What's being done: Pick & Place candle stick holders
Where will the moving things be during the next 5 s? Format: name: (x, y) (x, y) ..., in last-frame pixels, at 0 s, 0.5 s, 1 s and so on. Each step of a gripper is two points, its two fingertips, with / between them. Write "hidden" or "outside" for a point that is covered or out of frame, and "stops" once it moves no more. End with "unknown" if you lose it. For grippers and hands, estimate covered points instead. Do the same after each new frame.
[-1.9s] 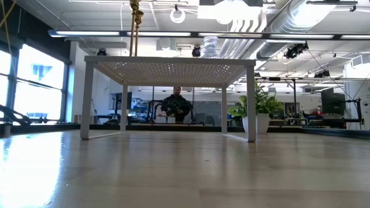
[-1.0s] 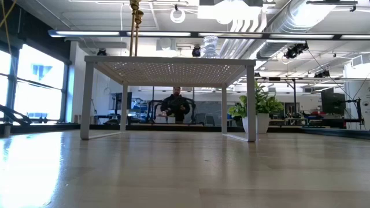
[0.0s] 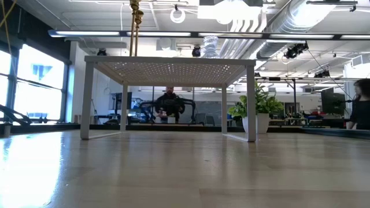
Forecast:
ribbed clear glass candlestick holder: hidden hidden hidden hidden hidden hidden (10, 45) (51, 14) (87, 3) (118, 5) (129, 2)

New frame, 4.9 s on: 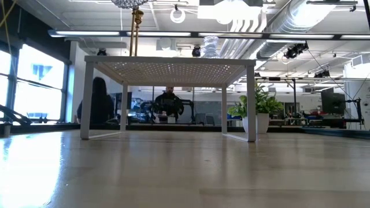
ribbed clear glass candlestick holder: (129, 2) (129, 4) (129, 6) (135, 9) (150, 11) hidden (231, 8) (227, 10) (234, 3) hidden (293, 10)
robot's right gripper: outside outside outside outside outside outside outside outside/(207, 4) outside outside (273, 0)/(276, 5)

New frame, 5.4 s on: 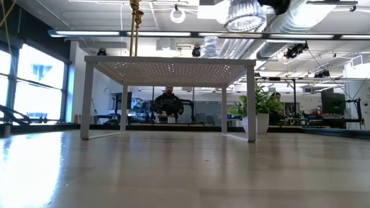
ribbed clear glass candlestick holder: (245, 10) (228, 24) (228, 32) (228, 40) (228, 42) (220, 42) stops
robot's right gripper: outside (219, 1)/(220, 8) (217, 13)/(219, 20) (217, 25)/(219, 31) (217, 29)/(220, 34) (207, 37)/(210, 42) (207, 38)/(210, 44) (206, 35)/(210, 42) (205, 33)/(211, 44) (212, 17)/(217, 28) outside

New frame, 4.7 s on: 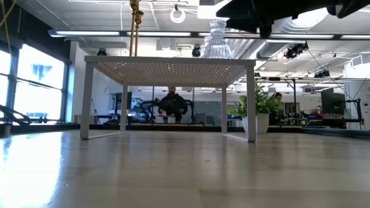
robot's right gripper: (218, 10)/(223, 20) outside outside outside outside outside outside outside outside outside outside

